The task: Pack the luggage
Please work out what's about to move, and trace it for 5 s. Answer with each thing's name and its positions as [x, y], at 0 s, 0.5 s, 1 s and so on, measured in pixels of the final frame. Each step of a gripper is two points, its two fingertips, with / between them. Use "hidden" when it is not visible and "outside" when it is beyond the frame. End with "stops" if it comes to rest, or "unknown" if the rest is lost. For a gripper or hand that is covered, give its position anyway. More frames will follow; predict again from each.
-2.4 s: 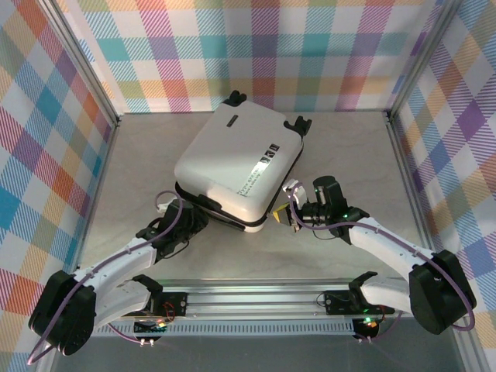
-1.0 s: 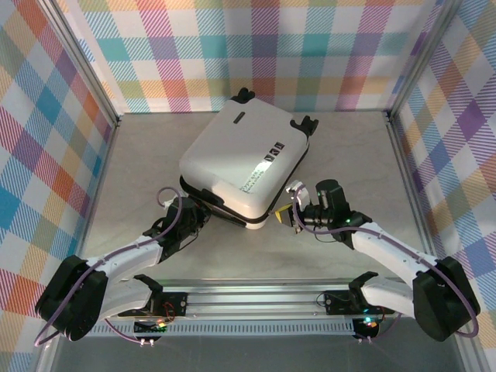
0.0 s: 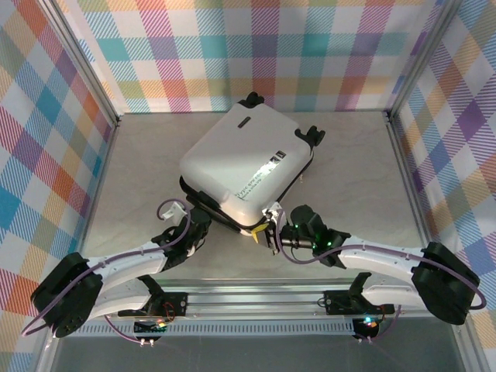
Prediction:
silver hard-shell suitcase: [247, 164] [249, 162] [257, 155] [258, 153] [257, 153] [255, 152] [253, 152] [253, 152] [253, 154] [232, 168] [207, 175]
robot's left gripper: [205, 212]/[205, 212] [205, 212]/[206, 212] [220, 204]/[220, 204] [234, 210]/[234, 210] [238, 215]/[238, 215] [215, 212]/[215, 212] [211, 203]/[220, 199] [214, 206]/[226, 203] [211, 204]/[222, 201] [181, 210]/[193, 208] [184, 202]/[196, 199]
robot's right gripper: [252, 234]/[253, 233] [247, 229]/[247, 229] [254, 218]/[254, 218] [248, 215]/[248, 215] [236, 212]/[237, 211] [247, 190]/[260, 184] [323, 139]/[341, 148] [318, 111]/[329, 123] [308, 126]/[317, 135] [292, 152]/[305, 158] [266, 171]/[280, 168]

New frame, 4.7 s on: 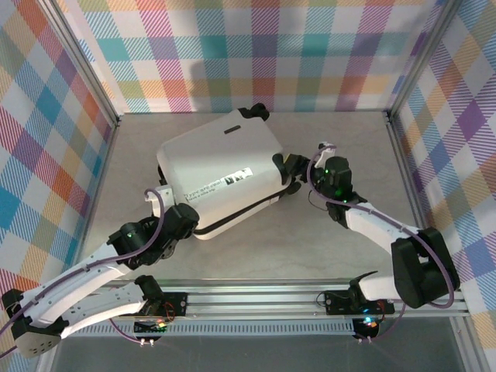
silver hard-shell suitcase: [223, 173] [197, 177] [197, 177] [197, 177] [197, 177] [196, 177] [193, 177] [191, 177] stops
robot's left gripper: [171, 211]/[184, 208] [190, 201]/[202, 198] [193, 200]/[205, 197] [191, 200]/[206, 197] [168, 184]/[189, 180] [184, 185]/[204, 183] [183, 186]/[204, 184] [205, 184]/[225, 185] [242, 154]/[261, 166] [258, 162]/[269, 179] [255, 172]/[263, 189]
robot's right gripper: [286, 158]/[300, 161] [252, 182]/[264, 175] [251, 180]/[262, 172] [248, 175]/[262, 165] [268, 192]/[279, 185] [266, 207]/[276, 204] [258, 188]/[271, 184] [255, 185]/[269, 179] [262, 185]/[277, 179] [287, 203]/[305, 200] [291, 210]/[309, 208]

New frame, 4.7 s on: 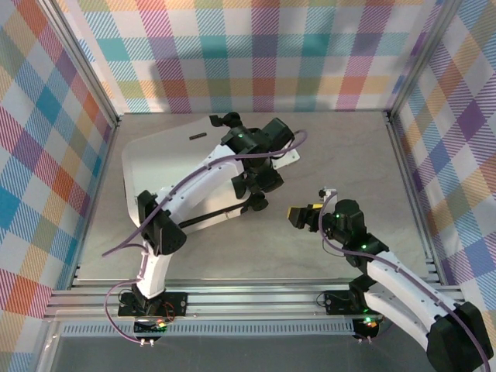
silver hard-shell suitcase: [189, 175] [188, 174] [187, 173] [187, 172] [186, 172] [185, 171] [185, 171] [184, 171] [185, 172] [190, 178] [196, 186]
robot's left gripper: [263, 166]/[272, 183] [252, 177]/[260, 193] [253, 179]/[256, 186] [251, 167]/[256, 176] [251, 164]/[256, 174] [251, 164]/[256, 174] [250, 163]/[256, 173] [251, 163]/[256, 172] [252, 163]/[258, 172] [256, 167]/[262, 176] [262, 182]/[267, 192]
robot's right gripper: [290, 209]/[307, 206] [291, 211]/[309, 209] [289, 219]/[303, 215] [263, 230]/[274, 222] [242, 224]/[250, 216] [225, 218]/[233, 210] [223, 209]/[227, 205] [235, 203]/[236, 202] [253, 192]/[253, 192] [257, 194]/[258, 194] [271, 203]/[271, 202]

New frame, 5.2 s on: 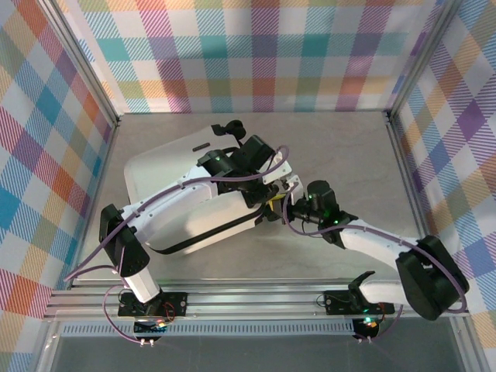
silver hard-shell suitcase: [198, 188] [197, 188] [195, 187] [198, 185] [204, 181] [215, 172] [237, 163] [241, 162] stops
robot's left gripper: [265, 183]/[270, 192] [264, 181]/[269, 190] [263, 182]/[268, 191] [264, 185]/[269, 195] [265, 186]/[269, 196] [266, 190]/[269, 201] [224, 175]/[225, 175] [222, 169]/[237, 173] [239, 204]/[262, 205] [246, 212]/[274, 210] [250, 199]/[256, 198]
robot's right gripper: [272, 200]/[272, 199] [262, 185]/[263, 184] [255, 168]/[255, 167] [246, 142]/[246, 142] [255, 136]/[255, 136] [286, 142]/[286, 142] [314, 160]/[314, 160] [308, 176]/[309, 176] stops

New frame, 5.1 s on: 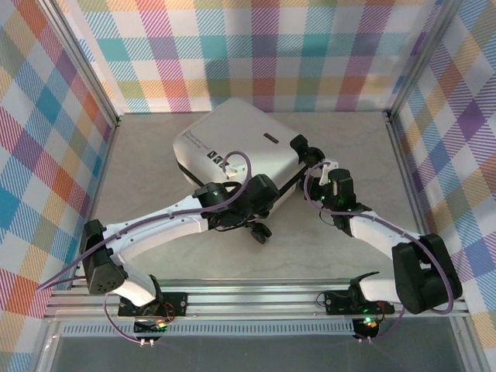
silver hard-shell suitcase: [241, 163] [241, 159] [241, 154] [241, 152] [240, 152] [239, 152] [227, 145] [217, 136] stops
robot's left gripper: [248, 197]/[253, 196] [230, 193]/[233, 193] [182, 176]/[184, 176] [246, 170]/[262, 174] [266, 195]/[281, 199] [242, 194]/[257, 196] [207, 178]/[221, 177] [188, 170]/[205, 168] [233, 169]/[256, 169] [254, 158]/[279, 157] [257, 160]/[280, 160]
robot's right gripper: [309, 180]/[309, 180] [306, 181]/[307, 181] [307, 173]/[307, 173] [308, 172]/[308, 172] [308, 173]/[309, 173] [307, 171]/[308, 171] [290, 161]/[291, 161] [276, 150]/[277, 150] stops

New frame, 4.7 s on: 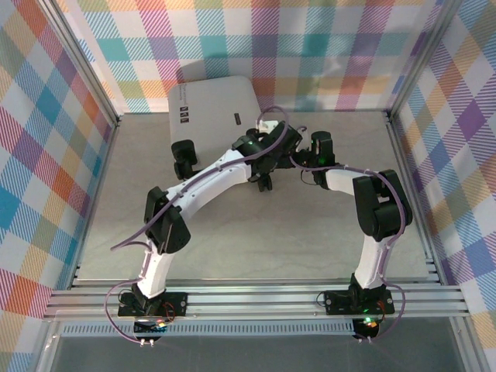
silver hard-shell suitcase: [219, 134] [219, 134] [219, 134] [216, 136] [219, 150] [219, 165] [217, 174] stops
robot's left gripper: [259, 156]/[283, 155] [255, 157]/[277, 157] [258, 156]/[267, 156] [256, 162]/[265, 162] [253, 182]/[263, 183] [247, 211]/[257, 214] [224, 221]/[234, 225] [228, 222]/[237, 227] [229, 222]/[237, 227] [214, 218]/[230, 226] [203, 211]/[229, 221]
robot's right gripper: [279, 150]/[279, 150] [279, 151]/[280, 151] [279, 151]/[280, 151] [278, 151]/[278, 151] [277, 143]/[278, 143] [287, 131]/[287, 131] [291, 146]/[292, 146] [288, 138]/[289, 138] [292, 127]/[296, 129] [289, 107]/[301, 111] [264, 116]/[276, 118]

